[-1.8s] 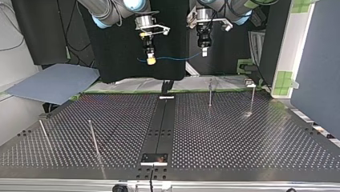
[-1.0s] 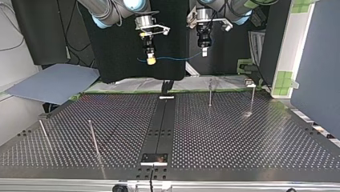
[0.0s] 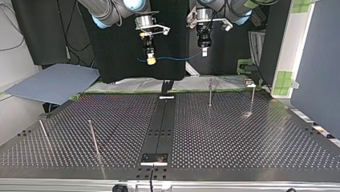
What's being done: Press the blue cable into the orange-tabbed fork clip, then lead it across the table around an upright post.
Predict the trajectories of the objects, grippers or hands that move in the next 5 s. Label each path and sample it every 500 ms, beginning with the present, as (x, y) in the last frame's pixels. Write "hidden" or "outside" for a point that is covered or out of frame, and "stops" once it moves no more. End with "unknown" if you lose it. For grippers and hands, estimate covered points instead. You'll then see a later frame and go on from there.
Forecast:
blue cable: (180, 59) (180, 59) (180, 59) (180, 59) (180, 59) (180, 59) (180, 59) (182, 58) (184, 57) (185, 58) (187, 62)
robot's left gripper: (205, 55) (205, 55) (205, 55) (205, 55) (205, 55) (205, 55) (205, 55) (206, 55) (208, 52) (209, 54) (216, 49)
robot's right gripper: (152, 61) (152, 61) (152, 61) (152, 61) (152, 61) (152, 61) (152, 61) (152, 62) (154, 59) (153, 63) (161, 67)

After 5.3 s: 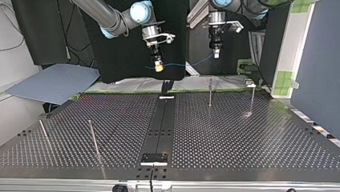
blue cable: (188, 65) (189, 70) (186, 71) (186, 72) (189, 74) (192, 76) (193, 78) (194, 79) (193, 80) stops
robot's left gripper: (217, 57) (217, 67) (214, 67) (213, 66) (218, 72) (222, 79) (225, 83) (225, 81) (224, 85) (224, 88) (225, 91)
robot's right gripper: (160, 68) (161, 71) (157, 75) (157, 77) (158, 77) (159, 76) (160, 78) (160, 78) (158, 78) (156, 79) (152, 82)

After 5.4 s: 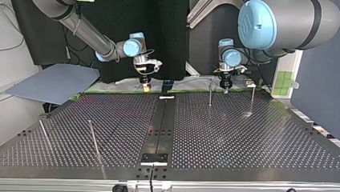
blue cable: (189, 80) (187, 81) (184, 82) (180, 84) (180, 83) (179, 85) (178, 87) (177, 84) (176, 87) (181, 92) (182, 92)
robot's left gripper: (227, 93) (228, 94) (232, 98) (234, 98) (235, 92) (232, 96) (235, 100) (232, 97) (228, 88) (225, 85) (220, 79)
robot's right gripper: (147, 88) (142, 94) (133, 95) (125, 96) (125, 95) (123, 95) (118, 96) (120, 97) (124, 97) (133, 96) (138, 96)

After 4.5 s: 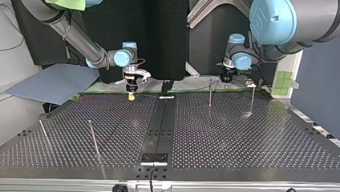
robot's left gripper: (225, 85) (220, 79) (214, 69) (216, 73) (215, 75) (214, 76) (213, 75) (207, 73) (197, 80) (199, 88) (199, 91)
robot's right gripper: (133, 96) (138, 96) (139, 96) stops

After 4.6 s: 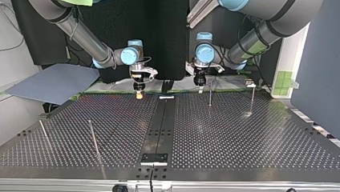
blue cable: (182, 92) (182, 92) (182, 93) (182, 93) (181, 96) (178, 110) (175, 124) (173, 143) (167, 153) (152, 161) (134, 165)
robot's left gripper: (199, 90) (200, 90) (199, 94) (199, 93) (201, 97) (198, 102) (198, 111) (202, 127) (201, 137) (194, 149) (177, 153)
robot's right gripper: (141, 95) (141, 95) (141, 95) (141, 95) (138, 100) (137, 107) (133, 118) (128, 127) (119, 134) (102, 140) (82, 143)

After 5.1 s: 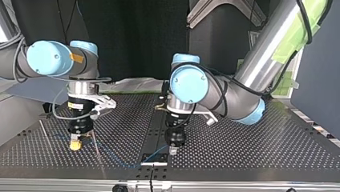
blue cable: (131, 165) (114, 165) (100, 164) (97, 154) (93, 145) (92, 139) (92, 136) (92, 134) (93, 130) (93, 126) (91, 123)
robot's left gripper: (173, 153) (152, 151) (137, 157) (121, 146) (123, 136) (129, 128) (130, 128) (134, 127) stops
robot's right gripper: (79, 142) (65, 142) (51, 143) (44, 141) (53, 133) (65, 121) (74, 112) (80, 104) (86, 97) (91, 89) (88, 84)

